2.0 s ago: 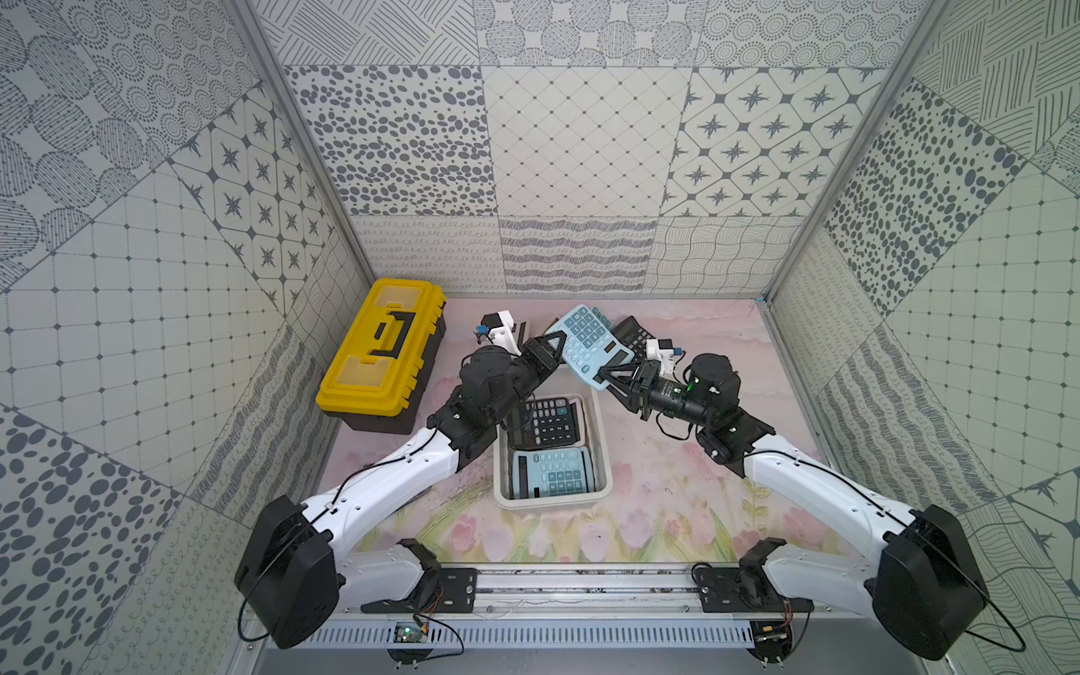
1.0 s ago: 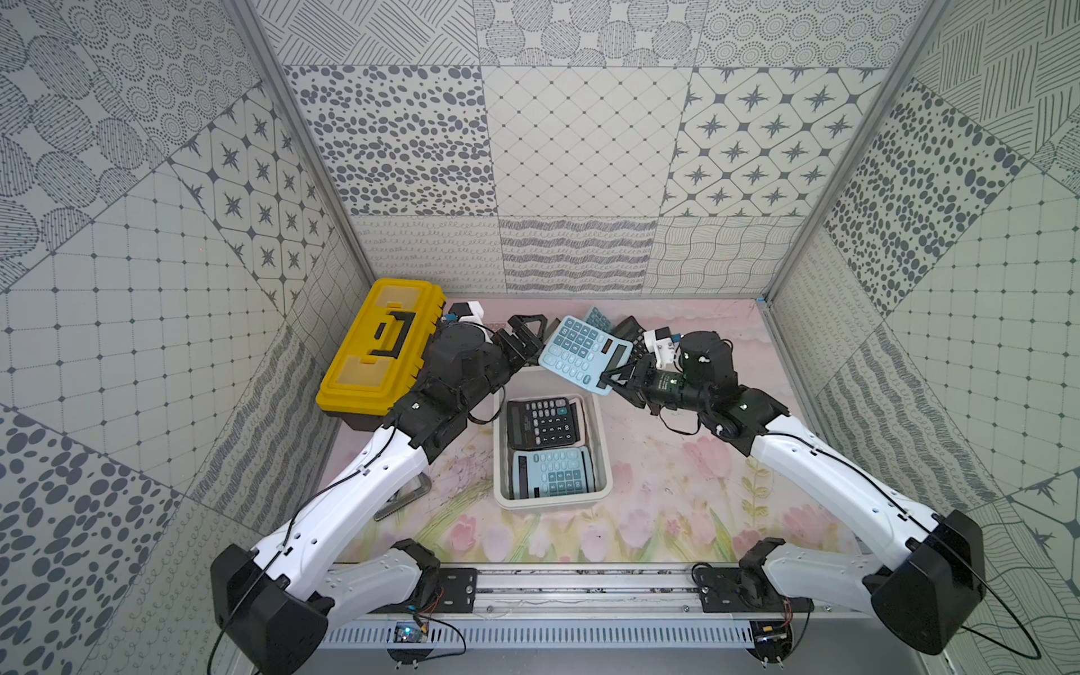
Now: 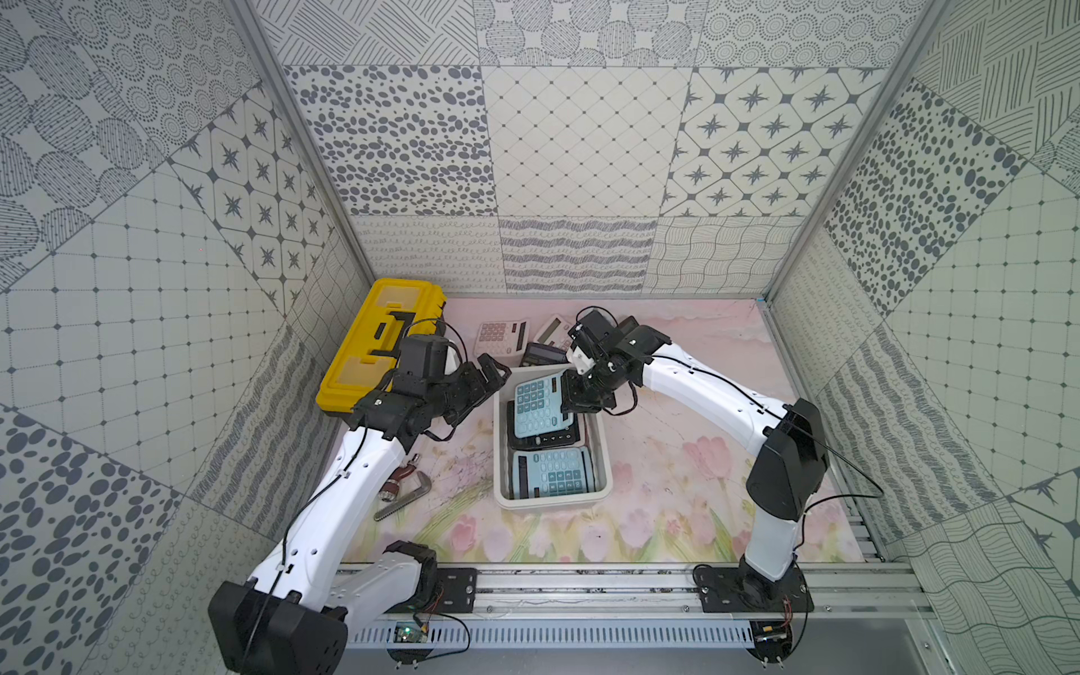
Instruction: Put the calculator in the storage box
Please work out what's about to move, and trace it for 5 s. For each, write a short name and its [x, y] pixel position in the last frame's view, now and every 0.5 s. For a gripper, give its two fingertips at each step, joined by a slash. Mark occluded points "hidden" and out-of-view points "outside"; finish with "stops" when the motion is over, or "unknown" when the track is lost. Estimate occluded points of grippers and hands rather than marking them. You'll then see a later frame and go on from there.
black calculator: [638, 344] [638, 344] [638, 344] [638, 344] [638, 344] [638, 344] [638, 344] [638, 344] [638, 344] [638, 347] [648, 371]
robot's left gripper: [477, 399]/[509, 371] [480, 405]/[510, 377] [483, 408]/[513, 380] [486, 406]/[515, 377] [487, 407]/[515, 378] [490, 383]/[519, 355] [516, 338]/[545, 312] [556, 306]/[584, 287] [567, 308]/[595, 291] [564, 321]/[593, 305] [559, 330]/[589, 313]
robot's right gripper: [562, 410]/[567, 411] [559, 412]/[565, 413] [558, 409]/[565, 411] [556, 410]/[561, 411] [555, 407]/[567, 411] [573, 384]/[589, 390] [622, 360]/[644, 375] [647, 332]/[664, 351] [629, 301]/[644, 316] [616, 306]/[633, 315] [622, 343]/[641, 347]

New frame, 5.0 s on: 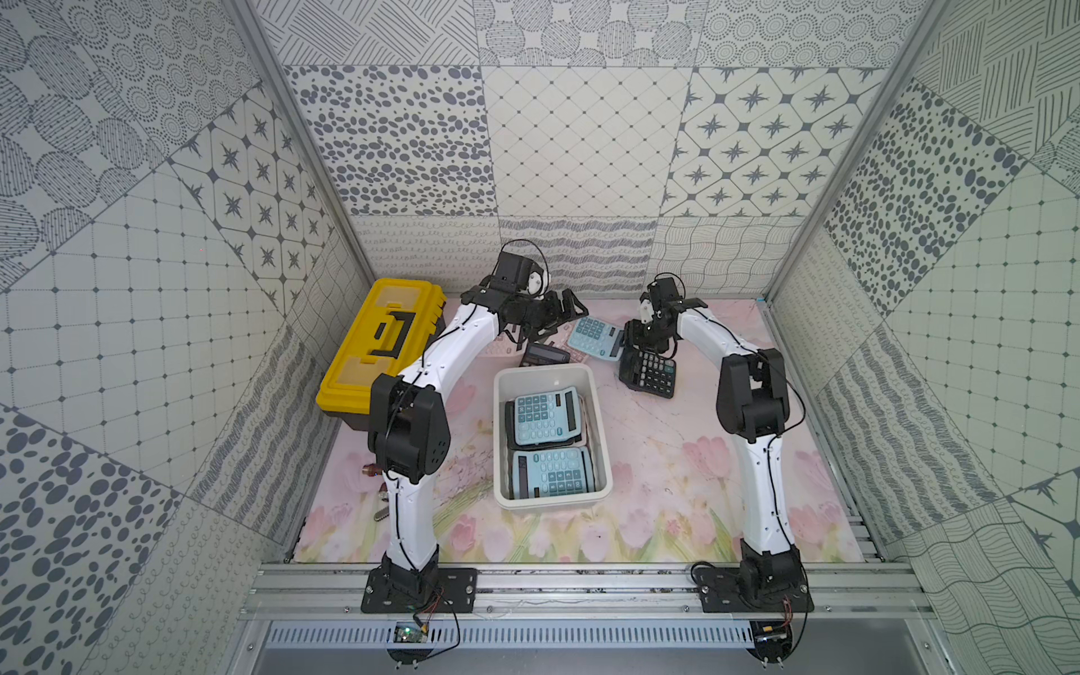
black calculator: [648, 371] [650, 376] [653, 380] hidden [645, 400] [648, 398] [644, 398] [642, 398] [639, 411] stops
robot's left gripper: [559, 330]/[589, 313] [586, 331]/[618, 317] [639, 373]/[677, 365] [654, 400]/[692, 393] [645, 400]/[682, 393] [640, 402]/[677, 393] [633, 385]/[672, 376] [605, 389]/[644, 381] [599, 394]/[638, 386] [599, 391]/[638, 383] [592, 388]/[635, 383]
robot's right gripper: [622, 343]/[641, 347] [655, 375]/[677, 382] [667, 343]/[684, 352] [657, 353]/[670, 363] [659, 386]/[674, 397] [658, 350]/[673, 358] [620, 341]/[636, 342] [616, 356]/[634, 355] [634, 385]/[653, 383] [647, 419]/[667, 420] [647, 375]/[666, 378]

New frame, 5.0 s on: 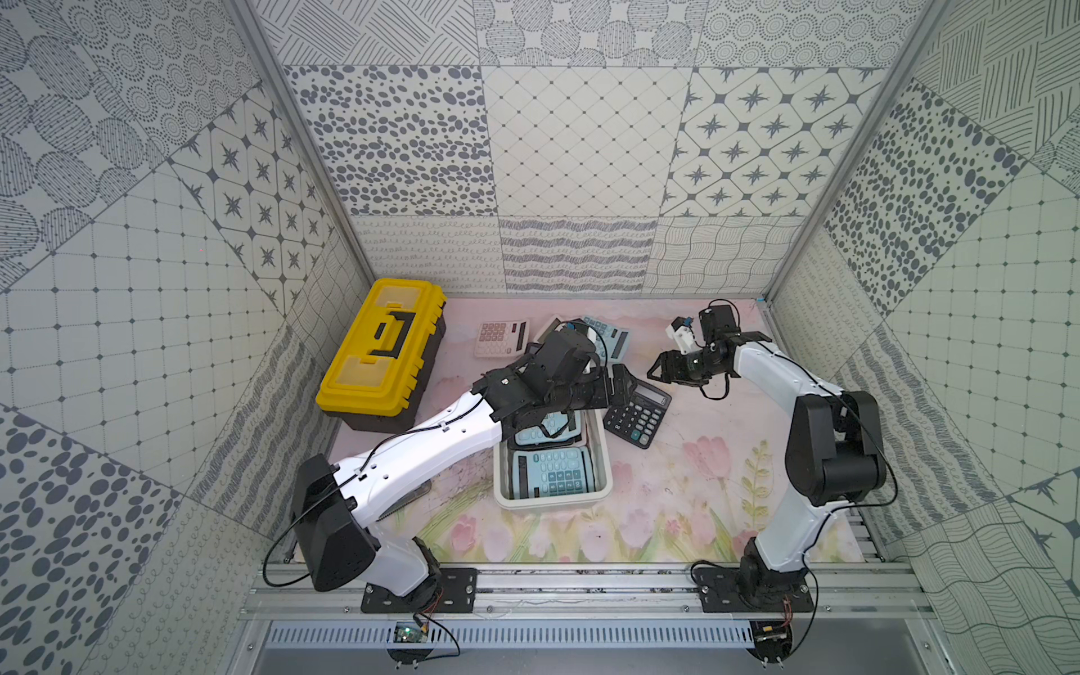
black calculator: [636, 413] [634, 415] [631, 417] [631, 417] [631, 417] [636, 404] [641, 391] [646, 378] [588, 415] [559, 428] [549, 449]
robot's left gripper: [592, 387]/[636, 382] [587, 386]/[630, 382] [585, 385]/[628, 380] [552, 375]/[593, 367] [504, 381]/[540, 363] [500, 393]/[534, 372] [497, 396]/[531, 374] [485, 400]/[520, 378] [476, 403]/[511, 381] stops
robot's right gripper: [648, 375]/[667, 378] [644, 393]/[658, 396] [653, 415]/[667, 419] [642, 410]/[656, 414] [641, 409]/[654, 413] [641, 407]/[648, 409] [665, 391]/[670, 391] [667, 377]/[672, 378] [608, 413]/[613, 413] [579, 422]/[585, 423] [568, 442]/[574, 443]

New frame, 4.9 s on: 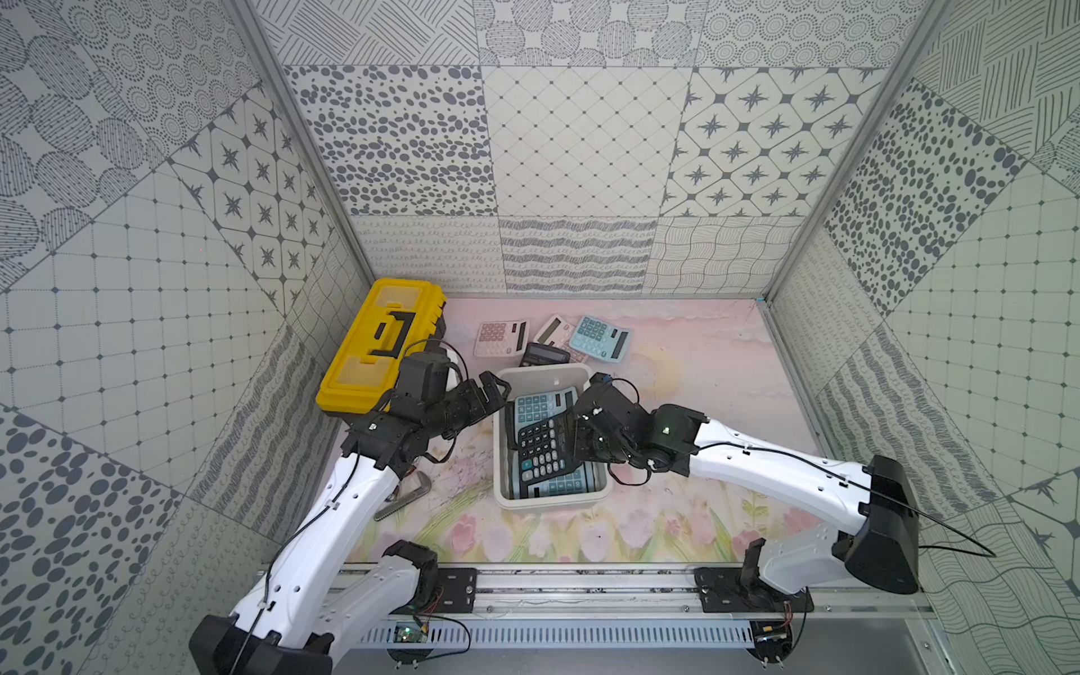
black calculator: [550, 447] [545, 463] stops
robot's left gripper: [473, 409]/[508, 387] [474, 413]/[509, 390] [474, 414]/[509, 391] [472, 412]/[508, 388] [472, 408]/[507, 384] [492, 356]/[526, 333] [527, 319]/[557, 298] [528, 329]/[558, 308] [522, 336]/[553, 315] [525, 343]/[555, 321] [533, 338]/[565, 318]
robot's right gripper: [569, 440]/[575, 441] [561, 456]/[568, 457] [559, 459]/[571, 461] [570, 452]/[586, 455] [573, 434]/[593, 436] [619, 369]/[647, 378] [640, 336]/[661, 349] [625, 343]/[641, 358] [617, 347]/[627, 359] [609, 348]/[613, 355] [627, 347]/[629, 351]

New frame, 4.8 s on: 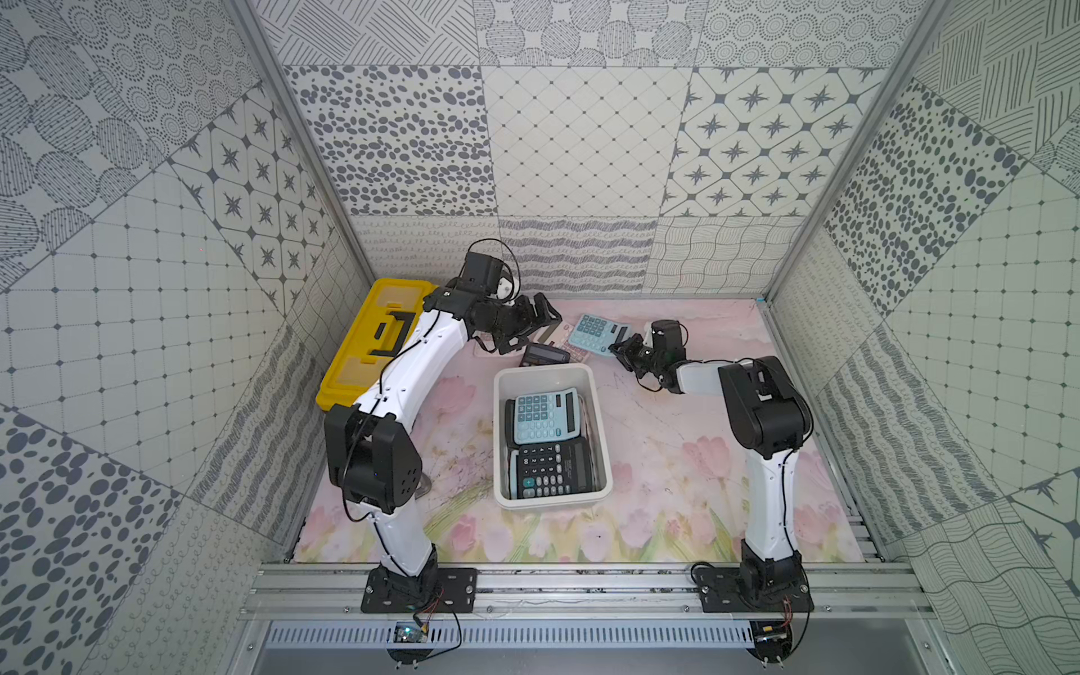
light blue calculator: [597, 336] [618, 336] [638, 336] [618, 355] [601, 375] [601, 373] [591, 354] [585, 327] [580, 305] stops
robot's left gripper: [530, 341]/[561, 320] [532, 329]/[565, 310] [534, 337]/[567, 322] [560, 354]/[580, 339] [582, 366]/[586, 361] [584, 365]/[587, 361] [569, 351]/[573, 347] [560, 335]/[563, 330] [561, 317]/[562, 312] stops
robot's right gripper: [611, 347]/[613, 350] [664, 319]/[667, 323] [664, 347]/[667, 349] [639, 368]/[641, 369] [628, 379]/[630, 379] [627, 374]/[632, 375] [634, 362]/[645, 369] [611, 358]/[619, 371] [589, 346]/[593, 355] [584, 325]/[584, 333] [580, 319]/[579, 323]

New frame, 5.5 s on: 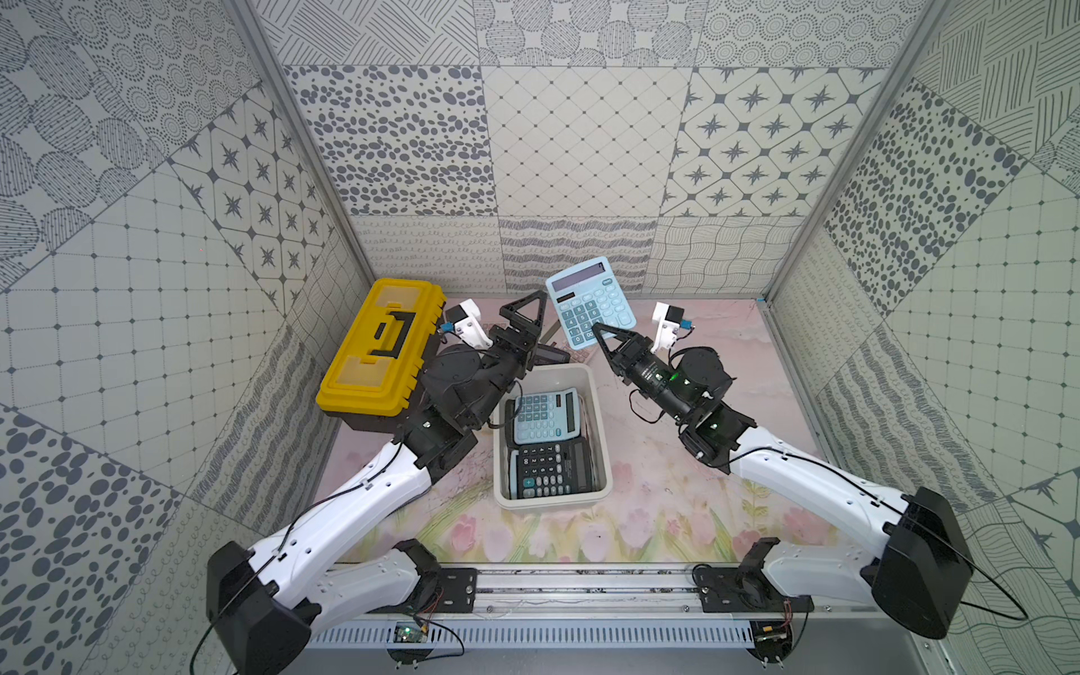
light blue calculator: [545, 417] [545, 417] [545, 417] [545, 417] [545, 417] [545, 417] [545, 417] [545, 417] [545, 417] [559, 416] [579, 415]
black calculator: [550, 469] [550, 469] [550, 469] [550, 469] [550, 469] [550, 469] [550, 469] [550, 469] [550, 469] [564, 467] [584, 464]
light blue calculator: [591, 302] [580, 338] [556, 391] [542, 404] [539, 408] [538, 410] [538, 412] [540, 412] [541, 413] [556, 412] [577, 410]
white storage box: [552, 437] [552, 437] [552, 437] [552, 437] [552, 437] [552, 437] [552, 437] [552, 437] [552, 437] [565, 436] [586, 434]
robot's left gripper: [536, 324]/[543, 293] [485, 355]/[511, 326] [475, 388]/[505, 361] [473, 395]/[503, 369] [472, 400]/[503, 374] [472, 402]/[502, 376] [472, 404]/[502, 378] [472, 415]/[503, 388] [482, 427]/[513, 400] [512, 434]/[545, 411] [552, 426]/[587, 407]
robot's right gripper: [595, 325]/[596, 328] [589, 356]/[592, 358] [572, 396]/[576, 398] [553, 410]/[558, 411] [546, 410]/[551, 411] [549, 404]/[558, 405] [553, 394]/[567, 395] [560, 380]/[577, 381] [587, 399]/[614, 400] [607, 403]/[635, 407] [640, 397]/[667, 406]

